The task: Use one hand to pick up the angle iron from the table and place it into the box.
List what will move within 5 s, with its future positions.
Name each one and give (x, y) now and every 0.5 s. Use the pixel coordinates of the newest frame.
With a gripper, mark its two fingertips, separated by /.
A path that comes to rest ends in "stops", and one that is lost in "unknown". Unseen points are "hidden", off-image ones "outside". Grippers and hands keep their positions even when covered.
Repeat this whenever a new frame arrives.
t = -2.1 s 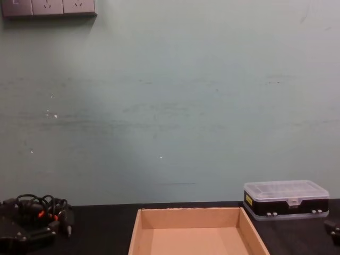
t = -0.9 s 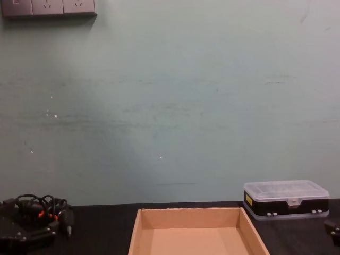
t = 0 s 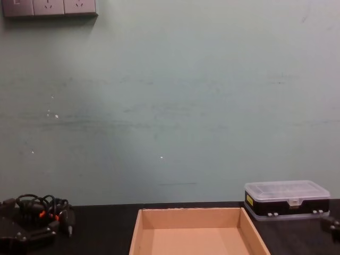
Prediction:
robot's right gripper: (325, 224)/outside outside outside outside outside outside outside (290, 216)/(293, 213) (232, 184)/(234, 182) (212, 210)/(215, 208) (213, 225)/(216, 223)

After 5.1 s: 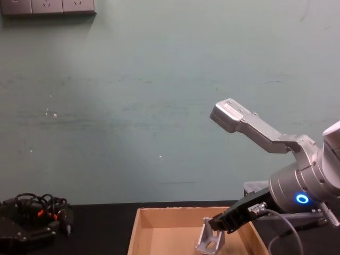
silver angle bracket: (210, 237) (211, 243) stops
robot's right gripper: (213, 225)/(216, 223) (208, 229)/(218, 220) (202, 234)/(223, 215) (205, 228)/(231, 203) outside/(260, 238) outside outside outside outside outside outside

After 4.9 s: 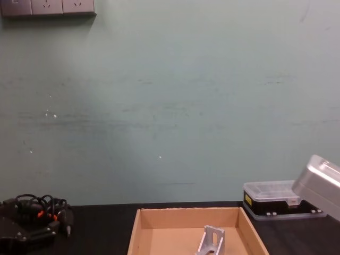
silver angle bracket: hidden hidden hidden hidden (211, 229) (191, 236) (188, 237) (185, 246) stops
robot's right gripper: outside outside outside outside/(245, 254) (199, 246)/(212, 229) (178, 251)/(191, 235) (178, 254)/(191, 238) outside/(195, 233) outside/(196, 232) (183, 248)/(207, 218) outside/(220, 222)

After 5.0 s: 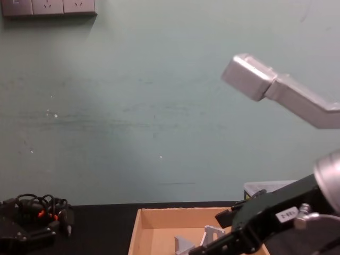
robot's right gripper: outside/(220, 222) outside outside outside outside outside outside outside outside outside outside

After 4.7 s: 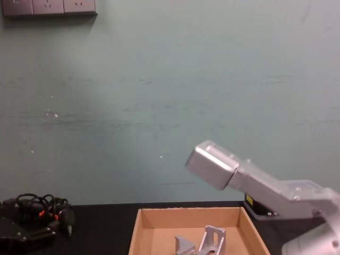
silver angle bracket: hidden (182, 254) (190, 219) (187, 219) (184, 218) (182, 219) (182, 227) (183, 235) (183, 239) stops
robot's right gripper: outside outside (188, 229)/(202, 215) (181, 224)/(195, 212) (179, 226)/(192, 214) (178, 228)/(193, 214) (172, 233)/(198, 210) (173, 233)/(198, 209) (183, 218)/(212, 196) (226, 195)/(263, 174) (261, 214)/(303, 191)

